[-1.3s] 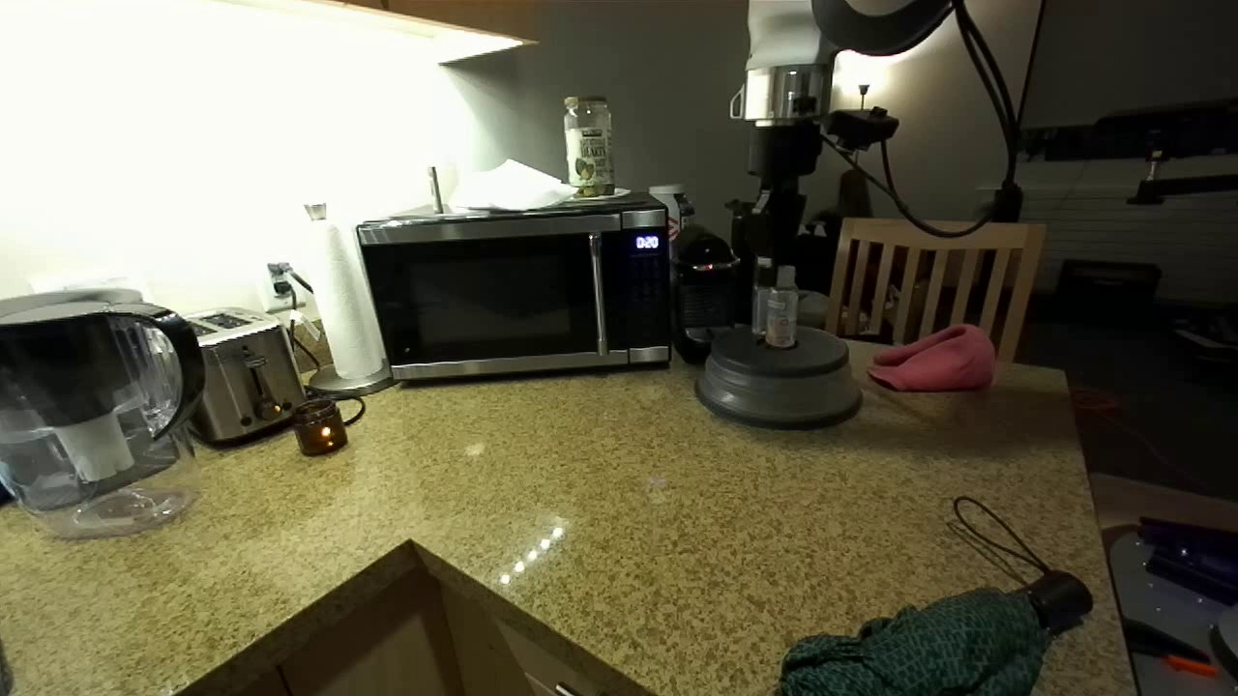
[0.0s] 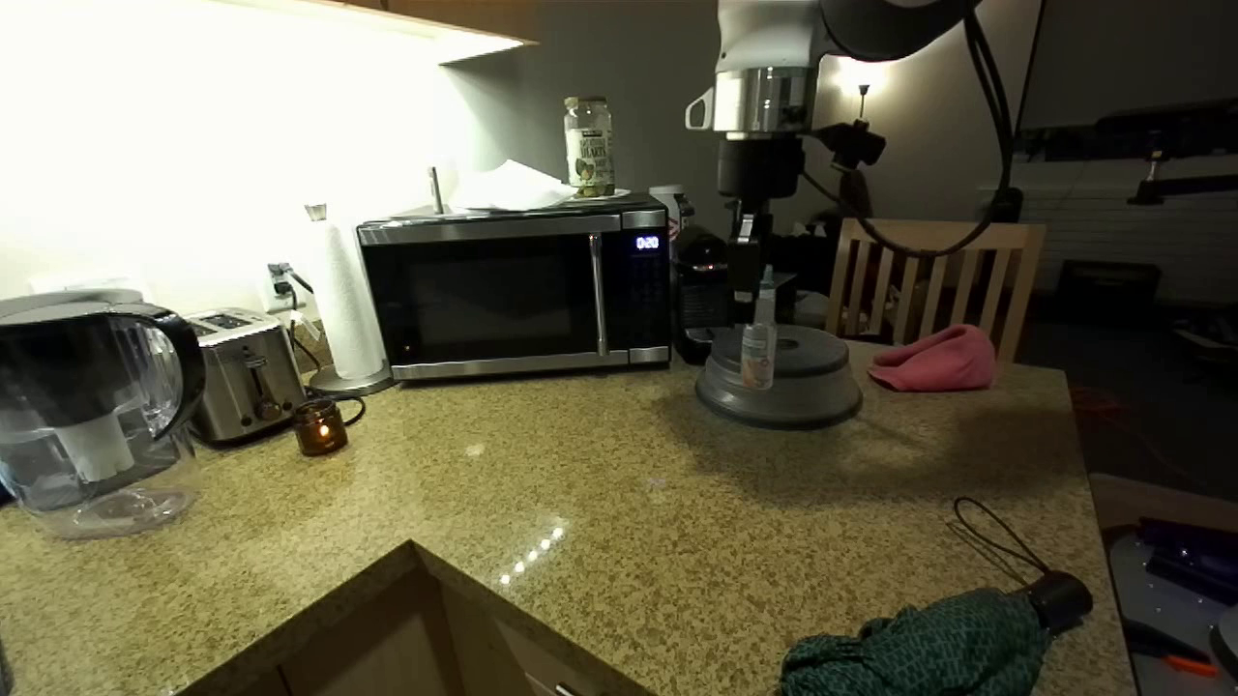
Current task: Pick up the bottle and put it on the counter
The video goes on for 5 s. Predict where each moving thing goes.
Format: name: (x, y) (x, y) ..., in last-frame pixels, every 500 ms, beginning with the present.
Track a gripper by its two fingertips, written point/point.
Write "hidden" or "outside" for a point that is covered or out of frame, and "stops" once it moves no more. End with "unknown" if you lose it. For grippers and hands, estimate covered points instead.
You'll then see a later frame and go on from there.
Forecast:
small clear bottle with white cap: (758, 348) (748, 373) (740, 398) (739, 426) (737, 449) (732, 459) (726, 466) stops
gripper: (747, 314)/(744, 321) (732, 341)/(728, 349) (727, 367)/(724, 375) (724, 399)/(721, 408) (724, 420)/(721, 429) (716, 438)/(713, 447) (710, 439)/(706, 449) (711, 427)/(701, 452) (707, 400)/(690, 434) (717, 325)/(692, 347) (765, 259)/(732, 272)

